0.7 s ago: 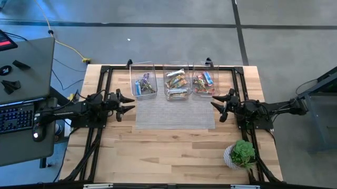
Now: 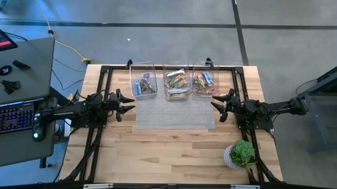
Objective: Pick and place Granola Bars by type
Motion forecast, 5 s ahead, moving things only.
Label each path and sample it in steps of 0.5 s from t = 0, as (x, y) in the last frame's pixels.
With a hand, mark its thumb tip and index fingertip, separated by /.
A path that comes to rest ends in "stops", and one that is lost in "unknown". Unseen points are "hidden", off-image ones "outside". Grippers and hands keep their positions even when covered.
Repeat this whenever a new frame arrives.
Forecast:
gloved human hand: outside outside outside outside (16, 135)/(25, 125) (30, 132)/(36, 124) stops

